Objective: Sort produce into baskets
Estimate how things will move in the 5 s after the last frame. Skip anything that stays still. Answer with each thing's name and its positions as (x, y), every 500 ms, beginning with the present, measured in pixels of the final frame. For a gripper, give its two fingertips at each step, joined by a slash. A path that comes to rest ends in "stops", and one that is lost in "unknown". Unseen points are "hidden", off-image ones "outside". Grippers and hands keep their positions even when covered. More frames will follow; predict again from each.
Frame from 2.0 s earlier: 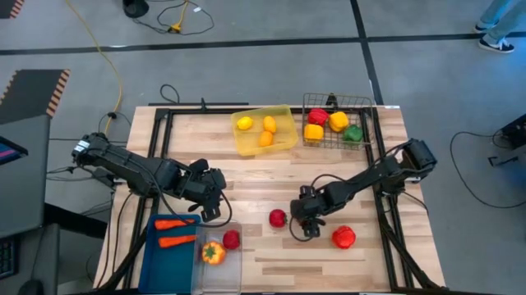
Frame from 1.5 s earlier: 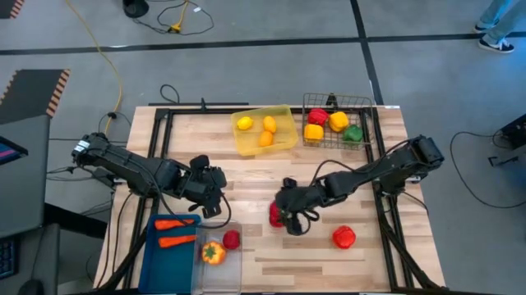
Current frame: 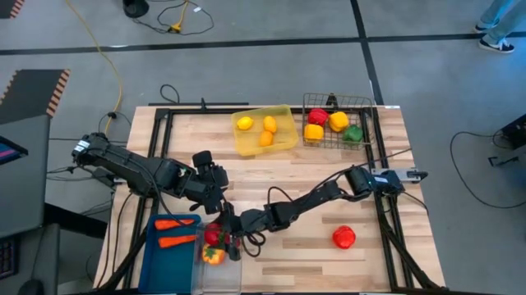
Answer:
robot's right gripper: (208, 248)/(206, 227) (208, 250)/(206, 226) (212, 249)/(210, 224) (243, 238)/(240, 213) (267, 235)/(264, 210) (302, 233)/(302, 209) (341, 245)/(334, 220) (357, 247)/(345, 225) (355, 245)/(341, 224) (351, 246)/(338, 226) (349, 244)/(339, 225)

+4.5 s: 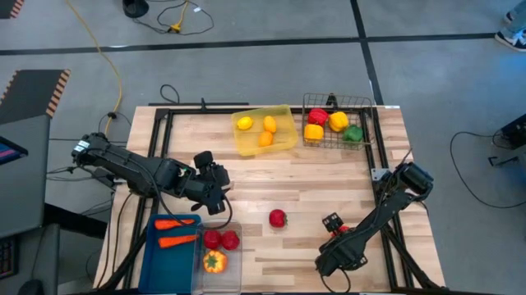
red-orange ribbed tomato: (343, 236) hidden hidden hidden (264, 240) (235, 241) (225, 245) (225, 244) (226, 244) (227, 249) (229, 256)
robot's left gripper: (226, 174)/(230, 187) (227, 174)/(230, 187) (227, 174)/(230, 187) (227, 174)/(230, 188) (230, 174)/(232, 188) (230, 172)/(233, 185) (231, 172)/(233, 186) (231, 172)/(233, 186) (231, 172)/(233, 186) (231, 172)/(233, 186) (244, 178)/(247, 192)
robot's right gripper: (351, 246)/(338, 226) (349, 244)/(339, 225) (337, 244)/(331, 225) (308, 248)/(304, 228) (266, 248)/(261, 226) (239, 250)/(233, 227) (230, 257)/(223, 235) (229, 256)/(223, 234) (229, 258)/(223, 233) (239, 253)/(231, 227) (279, 218)/(272, 190)

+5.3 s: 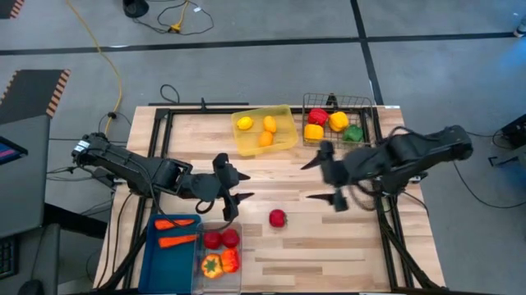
dark red tomato: (278, 218) (278, 218) (278, 218) (278, 218) (278, 218) (278, 218) (278, 218) (278, 218) (278, 218) (272, 219) (244, 231)
robot's left gripper: (250, 178)/(254, 192) (252, 176)/(256, 189) (266, 189)/(269, 211) (273, 199)/(274, 222) (280, 207)/(280, 230) (280, 205)/(282, 227) (281, 206)/(282, 228) (279, 210)/(281, 230) (281, 208)/(283, 226) (282, 210)/(284, 225) (249, 223)/(248, 240)
robot's right gripper: (307, 197)/(301, 168) (330, 180)/(329, 155) (334, 175)/(335, 152) (336, 176)/(337, 155) (334, 180)/(335, 161) (332, 183)/(333, 163) (332, 183)/(333, 164) (331, 181)/(334, 162) (328, 179)/(330, 160) stops

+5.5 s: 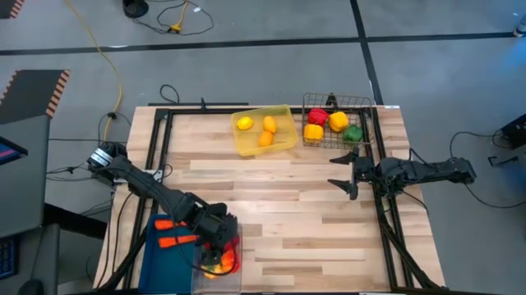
robot's left gripper: (227, 234)/(226, 252) (227, 233)/(226, 253) (227, 226)/(225, 250) (207, 184)/(208, 209) (208, 175)/(206, 199) (203, 163)/(204, 185) (202, 158)/(204, 180) (203, 155)/(205, 177) (203, 154)/(206, 175) stops

